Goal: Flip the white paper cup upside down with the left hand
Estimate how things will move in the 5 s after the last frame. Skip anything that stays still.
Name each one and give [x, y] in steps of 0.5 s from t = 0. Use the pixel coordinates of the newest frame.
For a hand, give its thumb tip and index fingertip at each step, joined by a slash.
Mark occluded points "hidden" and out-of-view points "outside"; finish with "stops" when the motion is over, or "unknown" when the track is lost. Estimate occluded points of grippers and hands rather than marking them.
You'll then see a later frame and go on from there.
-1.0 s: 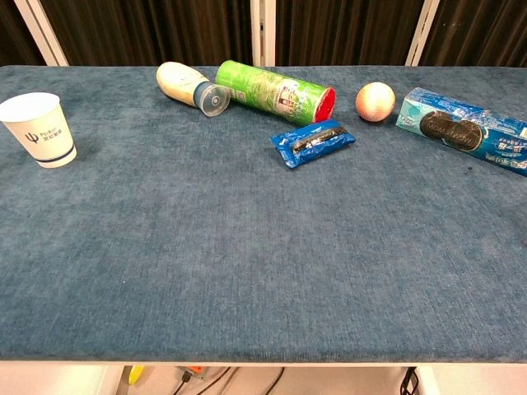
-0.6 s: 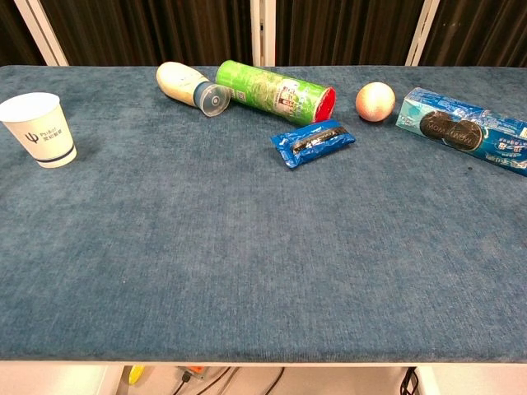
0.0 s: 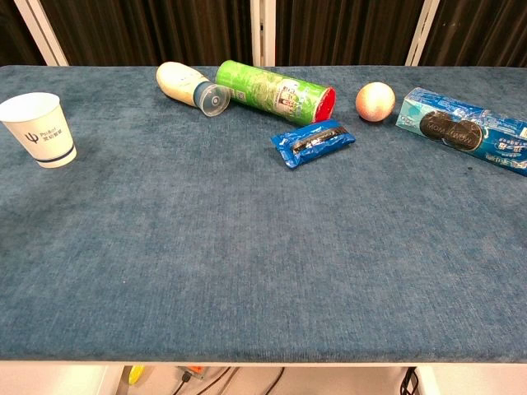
white paper cup: [41, 130] [41, 130] [41, 130] [47, 128] [96, 100] [92, 123] [91, 132] [91, 132] [91, 134] [89, 138] [106, 120]
left robot hand: outside [36, 141]/[105, 64] [30, 156]/[94, 109] [35, 144]/[70, 115] [92, 117]/[108, 84] [92, 135]/[100, 105] [90, 151]/[103, 113] [95, 155]/[117, 107] [104, 158]/[131, 112] [110, 158]/[133, 125] [132, 132]/[145, 100]

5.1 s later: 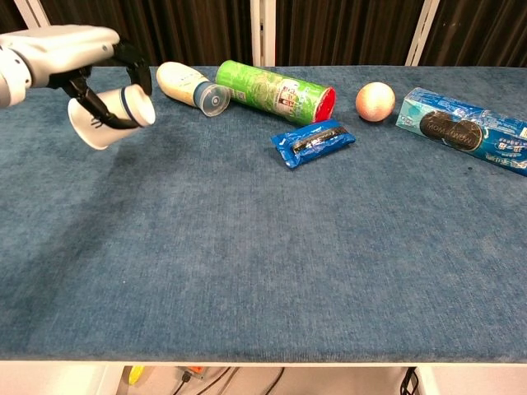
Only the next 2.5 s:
white paper cup: [110, 115] [78, 110] [67, 119] [71, 126] [74, 130] [74, 130]
left robot hand: [137, 125]/[148, 93] [93, 105]/[91, 73] [76, 109]/[70, 77] [70, 109]/[62, 59] [43, 112]/[43, 40] [10, 123]/[22, 28]

